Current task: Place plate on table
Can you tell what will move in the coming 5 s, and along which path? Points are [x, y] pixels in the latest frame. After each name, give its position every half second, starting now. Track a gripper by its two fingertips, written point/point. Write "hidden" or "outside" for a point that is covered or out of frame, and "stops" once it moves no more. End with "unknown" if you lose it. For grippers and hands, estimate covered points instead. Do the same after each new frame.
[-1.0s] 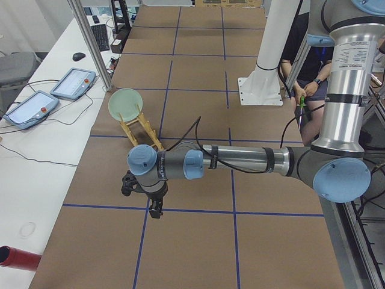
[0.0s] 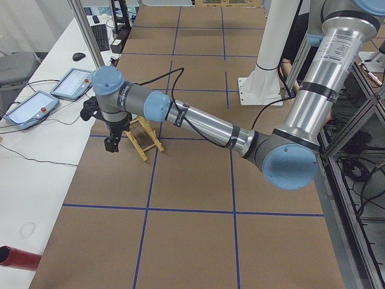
pale green plate: hidden [126, 105] [126, 105] [126, 105] [126, 105] [126, 105] [121, 102] [116, 99] [122, 89] [137, 73] [154, 66]
green-handled reacher stick: hidden hidden hidden [301, 117] [302, 118] [302, 119] [301, 118] [300, 118] [301, 120] [303, 124] [317, 135]
black robot gripper: [108, 151]/[115, 152] [110, 127]/[115, 128] [118, 116]/[121, 116] [125, 105]/[129, 106] [128, 101]/[132, 101] [129, 100]/[132, 100] [124, 95]/[127, 96] [120, 91]/[122, 92] [126, 79]/[128, 80] [139, 61]/[142, 61] [158, 52]/[160, 53]

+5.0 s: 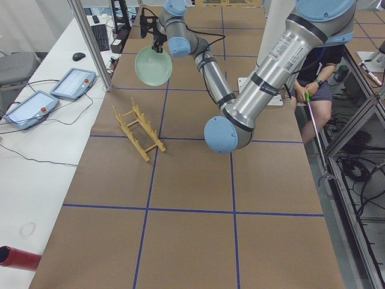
pale green plate: [153, 66] [164, 77] [173, 86] [175, 94] [178, 104] hidden hidden hidden [179, 108] stops
green-handled reacher stick: [317, 137] [312, 109] [308, 115] [305, 124] [301, 117] hidden hidden hidden [301, 117] stops
black robot gripper: [157, 51]/[159, 52] [170, 66]/[172, 67] [181, 78]/[182, 79] [183, 83]/[186, 84] [184, 89]/[189, 88] [176, 102]/[181, 101] [160, 120]/[165, 121] [144, 139]/[150, 140] [141, 176]/[146, 178] [148, 200]/[153, 202] [156, 213]/[161, 214]

